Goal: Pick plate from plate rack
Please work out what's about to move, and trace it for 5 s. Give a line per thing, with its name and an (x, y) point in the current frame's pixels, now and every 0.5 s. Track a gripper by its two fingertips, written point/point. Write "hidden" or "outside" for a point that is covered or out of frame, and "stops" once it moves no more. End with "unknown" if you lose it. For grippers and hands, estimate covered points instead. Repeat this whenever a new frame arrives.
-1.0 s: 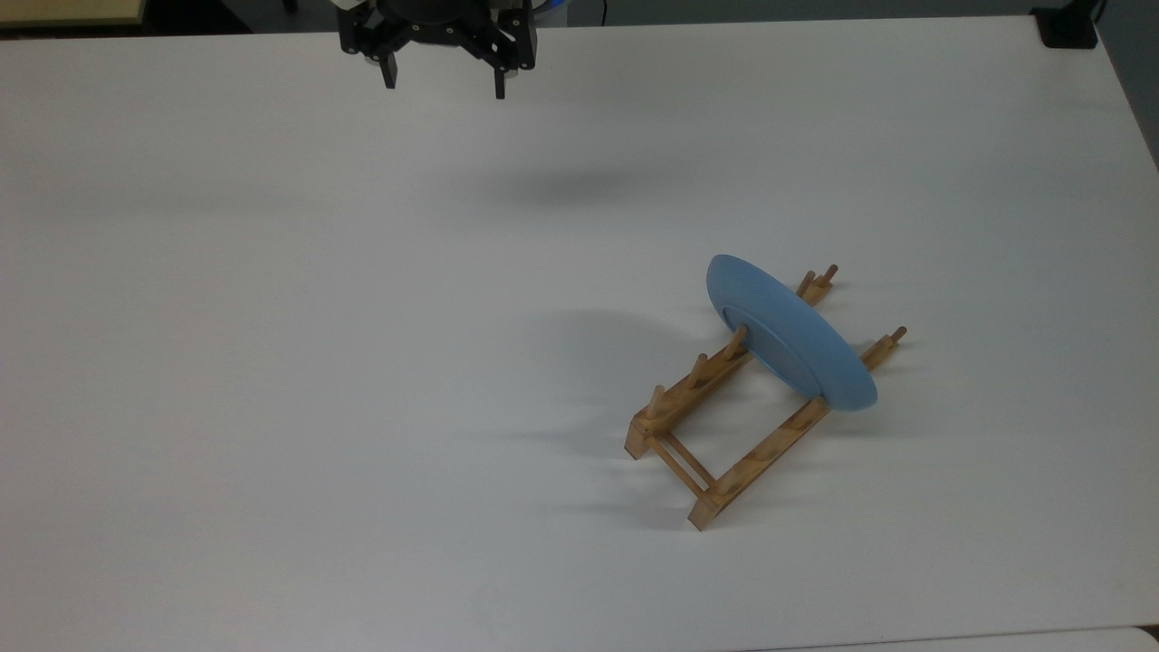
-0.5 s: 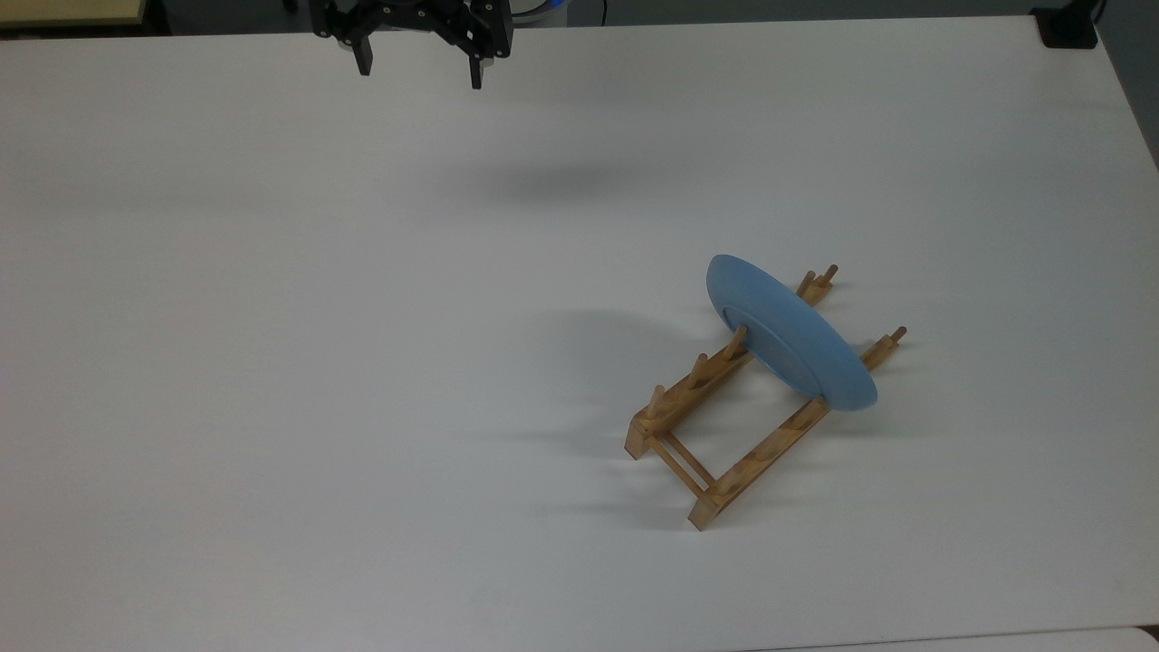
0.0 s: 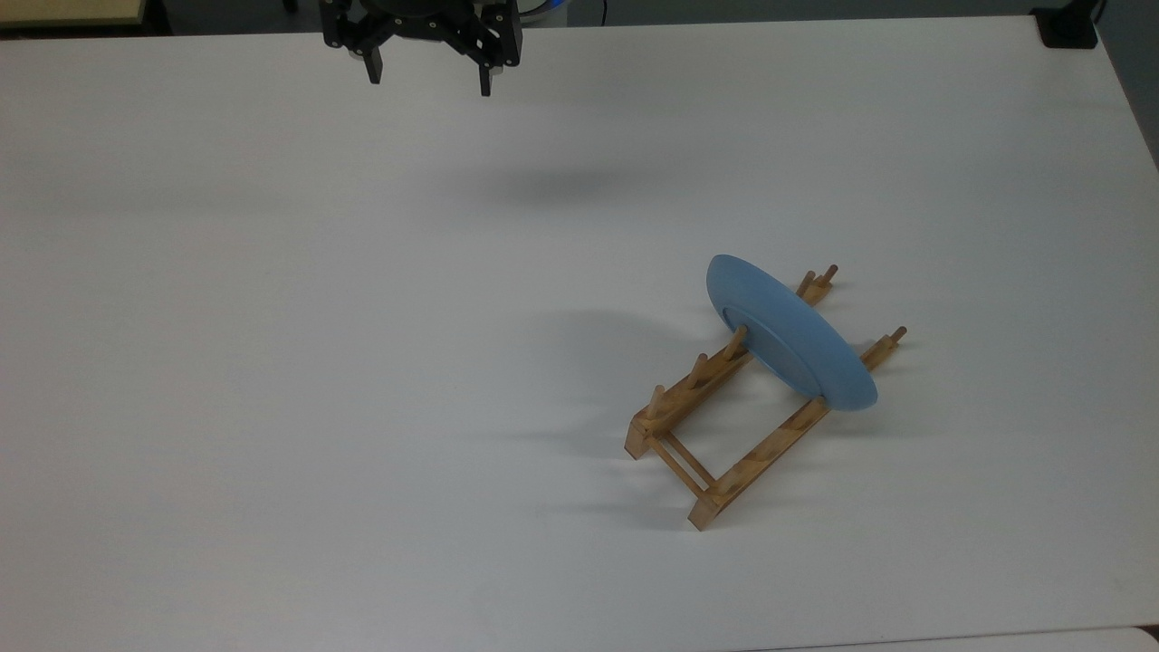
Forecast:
blue plate: (791, 333) (791, 333) (791, 333) (791, 333) (791, 333) (791, 333) (791, 333) (805, 346) (815, 355) (826, 342) (820, 334)
gripper: (383, 76)/(482, 87) (386, 82)/(485, 93) (419, 111)/(528, 116) (565, 191)/(674, 192) (719, 241)/(806, 239) (752, 299)/(813, 303) (775, 301)/(810, 307) (776, 314)/(792, 317) (782, 315)/(787, 316) (784, 303)/(789, 304) (761, 250)/(769, 253)

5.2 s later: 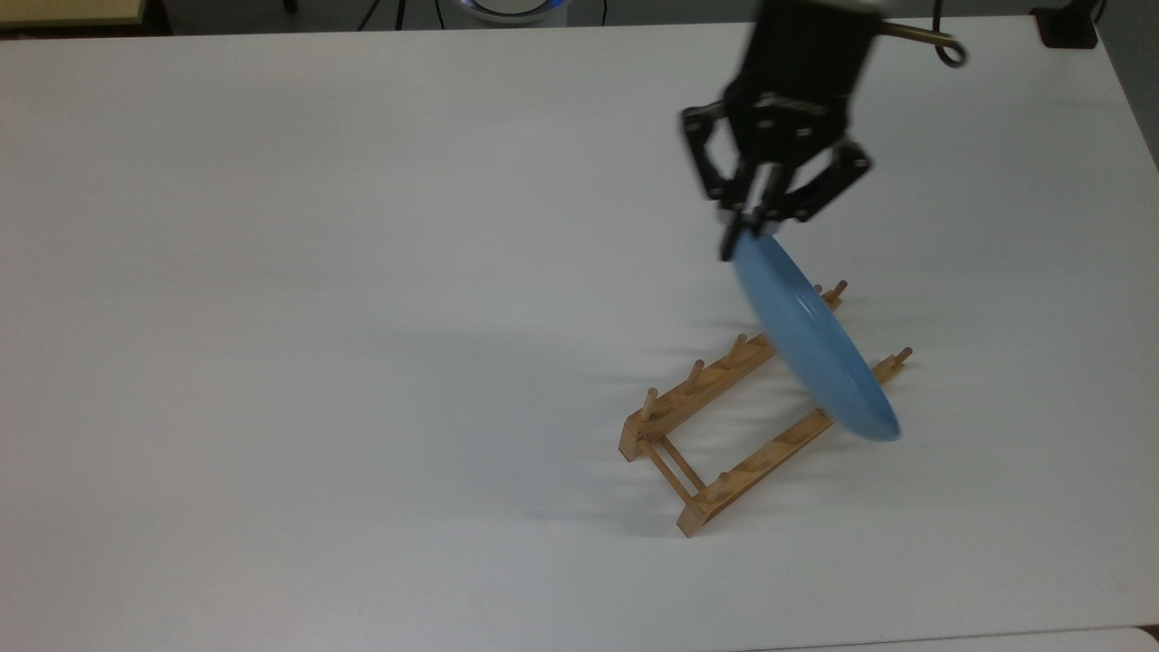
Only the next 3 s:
blue plate: (815, 333) (627, 262) (493, 196) (466, 209) (449, 212) stops
gripper: (729, 255)/(738, 257) (536, 230)/(544, 230) (414, 195)/(421, 194) (390, 218)/(395, 217) (334, 207)/(391, 196) (320, 206)/(399, 198) (396, 139)/(485, 146)

